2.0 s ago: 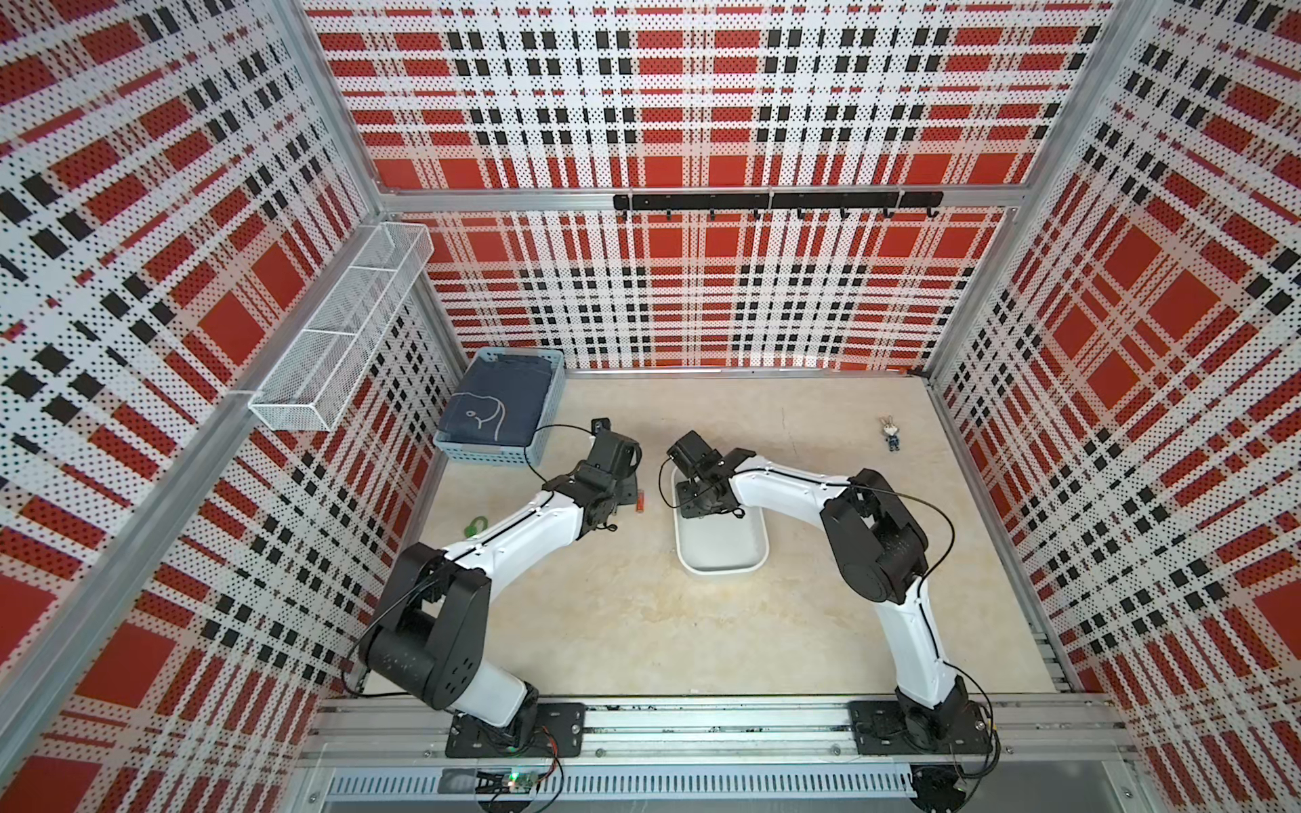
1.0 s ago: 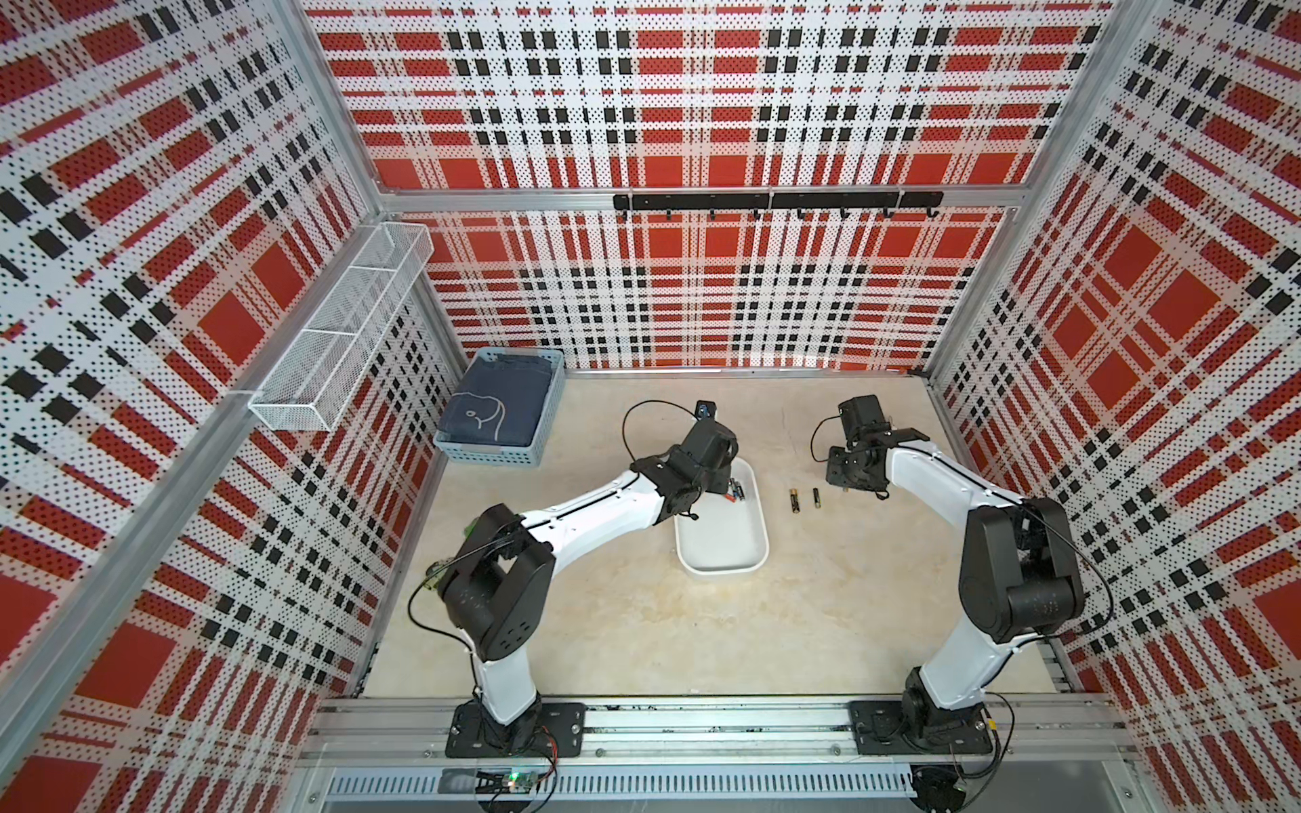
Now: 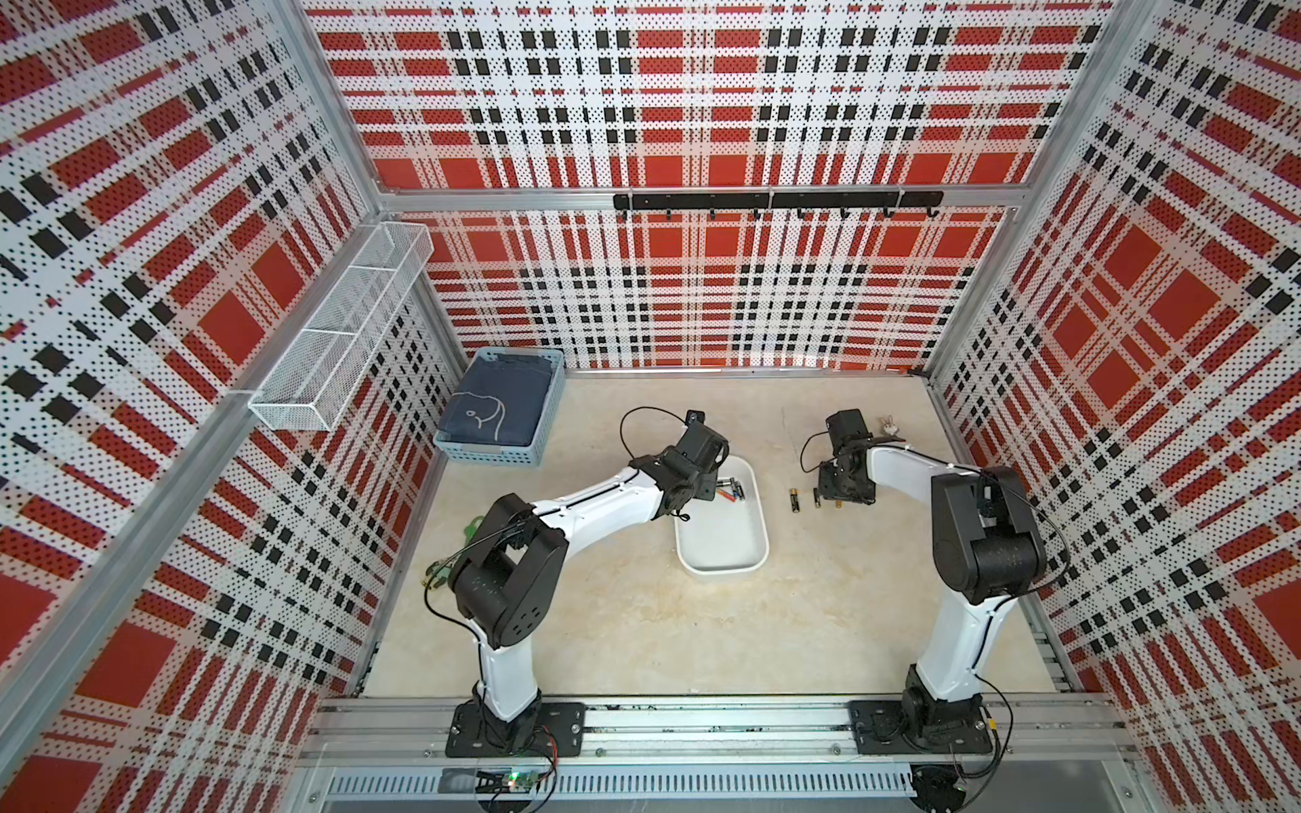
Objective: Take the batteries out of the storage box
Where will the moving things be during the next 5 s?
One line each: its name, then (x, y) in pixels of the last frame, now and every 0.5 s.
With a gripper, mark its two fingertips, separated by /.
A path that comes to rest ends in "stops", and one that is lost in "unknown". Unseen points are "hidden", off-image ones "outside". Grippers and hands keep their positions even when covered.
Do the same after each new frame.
robot's left gripper: (684, 471)/(706, 474) (704, 463)/(724, 468) (686, 476)/(705, 480) (691, 480)/(695, 480) (699, 480)/(715, 485) (710, 476)/(728, 487) (692, 491)/(710, 513) (676, 497)/(687, 513) (678, 505)/(679, 506) (694, 486)/(696, 489) (676, 477)/(687, 491)
robot's right gripper: (830, 491)/(845, 493) (833, 466)/(858, 471) (825, 518)/(850, 520) (841, 503)/(869, 506) (840, 499)/(869, 502) (834, 512)/(862, 515) (845, 516)/(876, 517) stops

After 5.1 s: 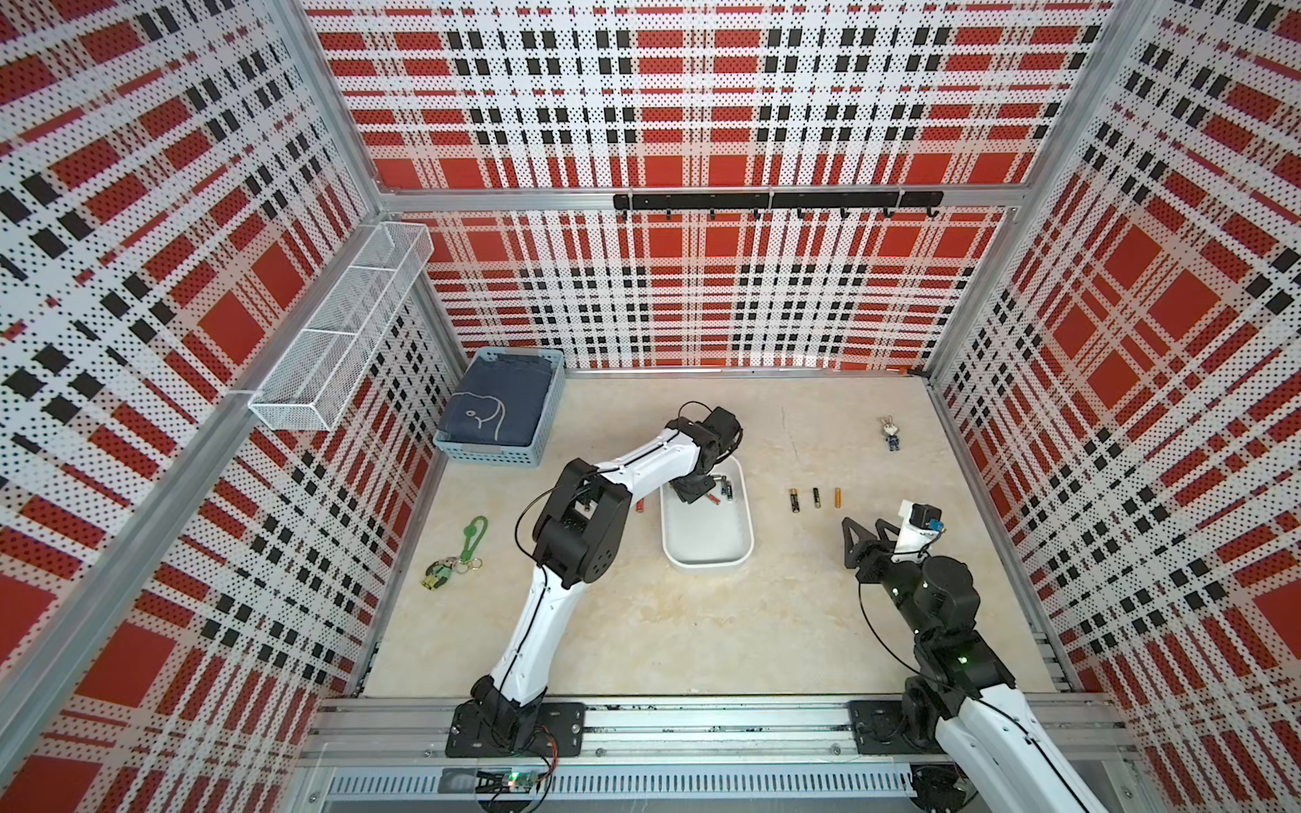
robot's left gripper: (676, 477)/(686, 491) (681, 483)/(684, 488) (685, 477)/(695, 488) (687, 477)/(696, 486) (680, 484)/(683, 486) (681, 482)/(684, 484) (657, 467)/(662, 468) (634, 532)/(638, 533) (635, 533)/(638, 533) (627, 533)/(641, 534) (628, 504)/(645, 503)
robot's right gripper: (844, 522)/(876, 524) (846, 519)/(878, 521) (846, 519)/(879, 521) (846, 519)/(879, 521) (845, 520)/(878, 522) (845, 520)/(878, 523) (844, 520)/(876, 522) (788, 499)/(818, 490) (725, 475)/(750, 465) (707, 491)/(729, 481) (700, 492)/(718, 482)

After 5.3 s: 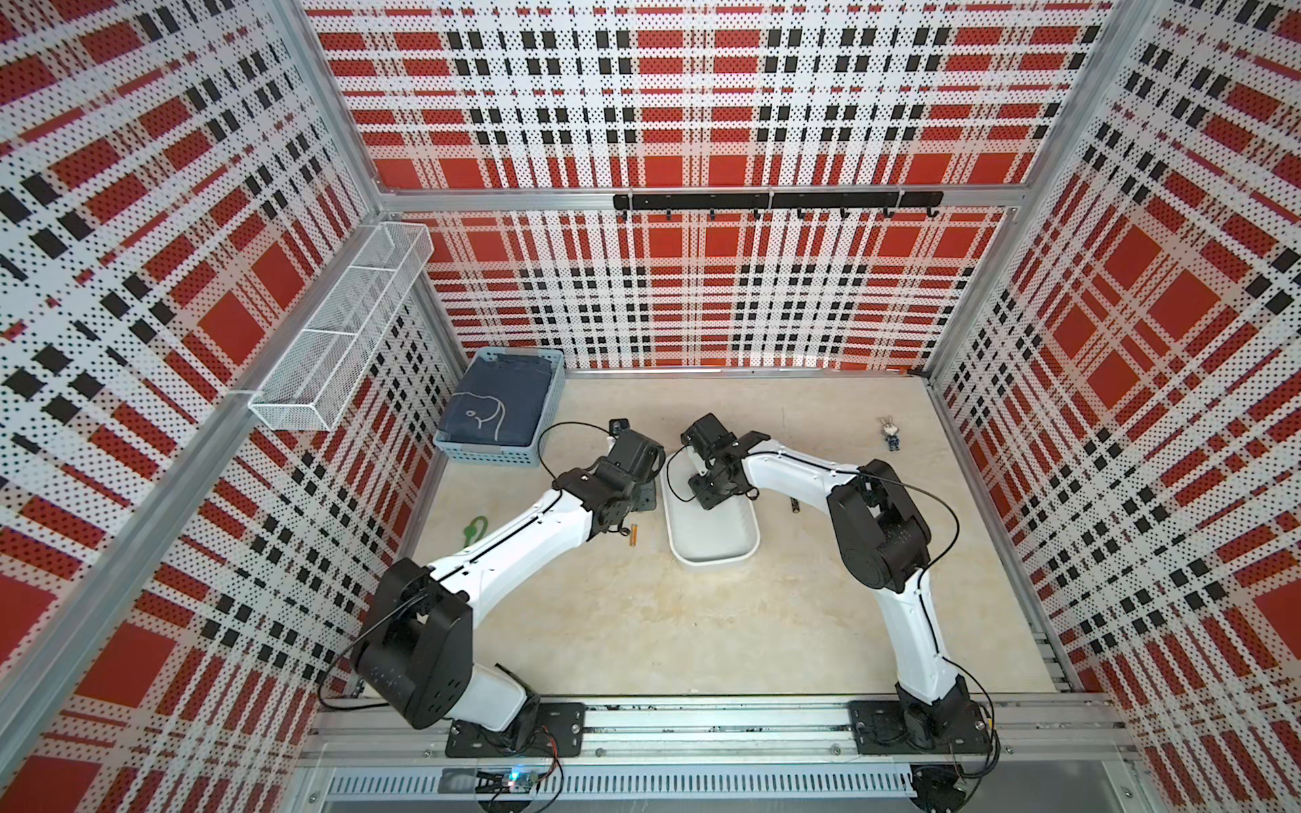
robot's left gripper: (622, 486)/(639, 485) (619, 486)/(637, 485) (618, 460)/(637, 458) (660, 464)/(678, 465) (663, 462)/(681, 463) (689, 462)/(709, 464) (718, 478)/(732, 481) stops
robot's right gripper: (702, 496)/(717, 488) (704, 493)/(708, 492) (714, 469)/(719, 468) (796, 512)/(801, 512) (798, 537)/(803, 537) (794, 526)/(813, 527) (822, 517)/(851, 519) (830, 529)/(861, 530) stops

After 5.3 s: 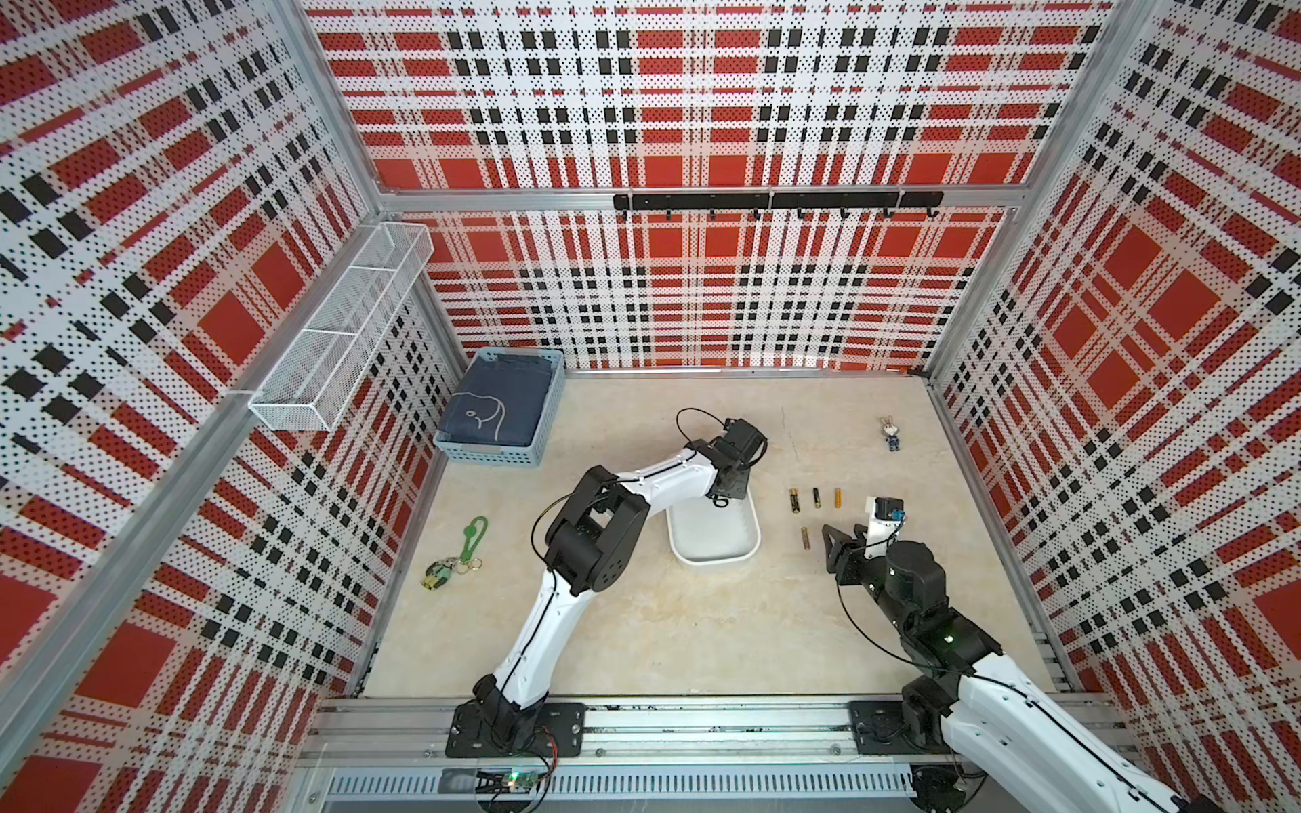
robot's left gripper: (722, 482)/(727, 483) (720, 478)/(723, 479) (631, 479)/(634, 479) (593, 537)/(596, 537) (607, 532)/(612, 531) (604, 524)/(620, 523) (605, 515)/(620, 514) (623, 515)/(638, 515) stops
robot's right gripper: (825, 528)/(855, 528) (825, 527)/(856, 527) (825, 527)/(856, 526) (818, 530)/(848, 528) (708, 470)/(734, 463) (693, 495)/(722, 493) (695, 489)/(726, 493) (696, 485)/(723, 489) (709, 487)/(719, 488) (718, 499)/(727, 499) (722, 491)/(730, 490)

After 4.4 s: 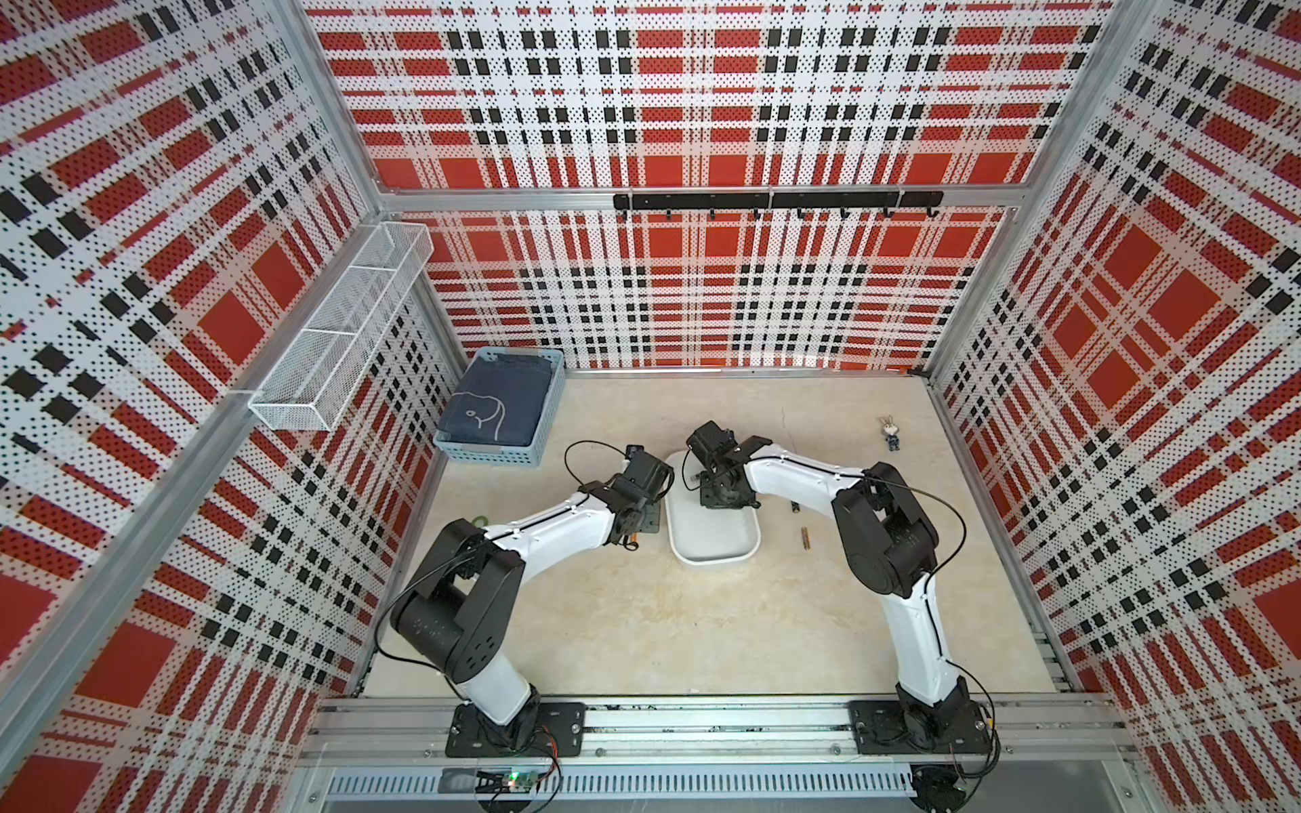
robot's left gripper: (629, 511)/(643, 512) (626, 507)/(640, 508) (634, 491)/(647, 491) (650, 472)/(664, 472) (667, 457)/(683, 457) (704, 472)/(721, 473) (731, 476)/(745, 477) (731, 485)/(744, 487) (723, 483)/(732, 484) (727, 482)/(731, 483) (694, 462)/(699, 462)
robot's right gripper: (718, 498)/(727, 499) (722, 498)/(730, 498) (762, 472)/(771, 472) (833, 540)/(842, 540) (818, 533)/(830, 534) (818, 521)/(843, 522) (832, 516)/(864, 520) (831, 507)/(864, 511) (830, 504)/(863, 509) (828, 501)/(861, 505) (804, 484)/(836, 486)

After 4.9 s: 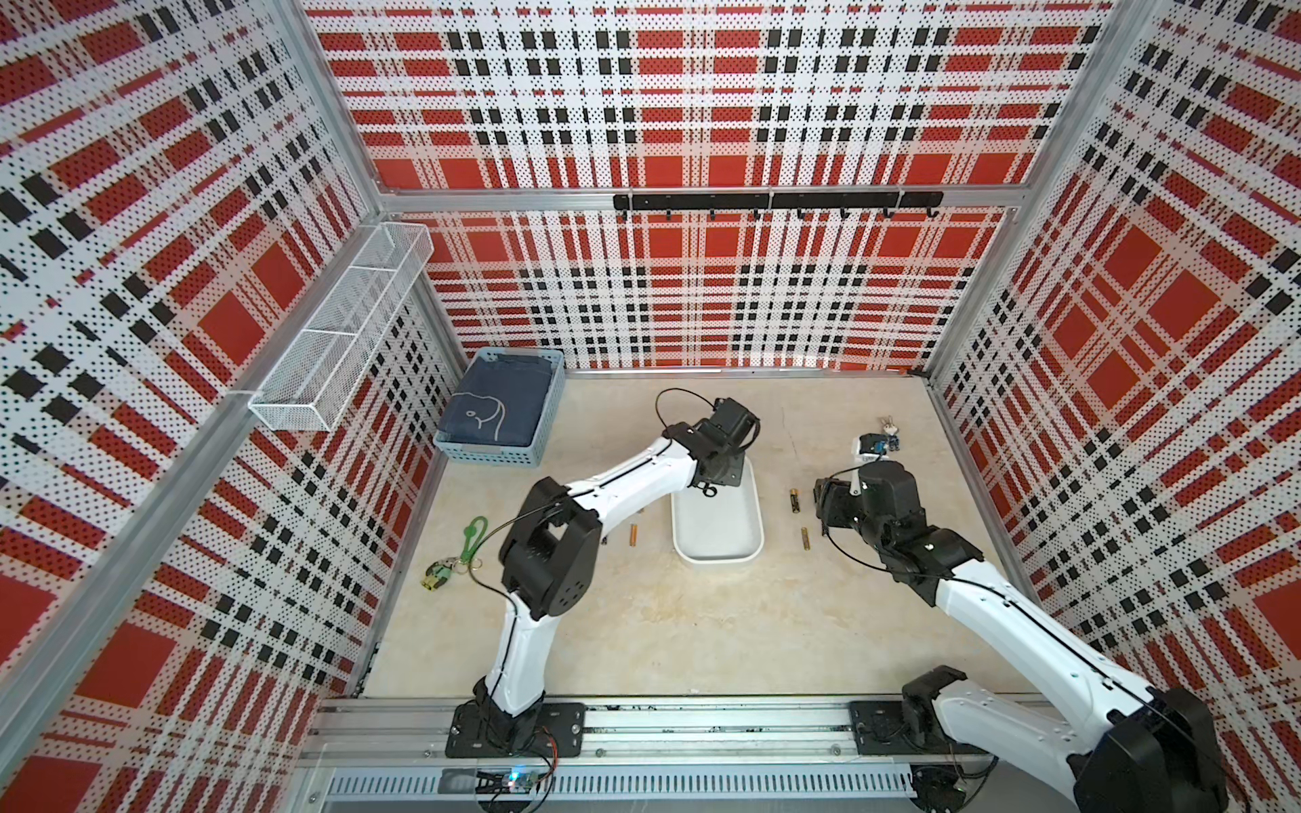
robot's left gripper: (716, 466)/(720, 467) (582, 534)/(587, 534) (579, 525)/(586, 524) (583, 529)/(594, 528) (583, 532)/(596, 531) (588, 532)/(601, 531) (583, 527)/(597, 526) (587, 527)/(601, 527) (588, 529)/(602, 529) (589, 519)/(603, 519) (607, 463)/(622, 462)
robot's right gripper: (816, 484)/(848, 487) (740, 468)/(772, 468) (709, 467)/(739, 471) (703, 476)/(730, 482) (704, 476)/(729, 483) (701, 474)/(726, 481) (699, 472)/(725, 479) (696, 461)/(721, 469) (708, 473)/(723, 476) (715, 484)/(720, 485) (724, 438)/(729, 438)

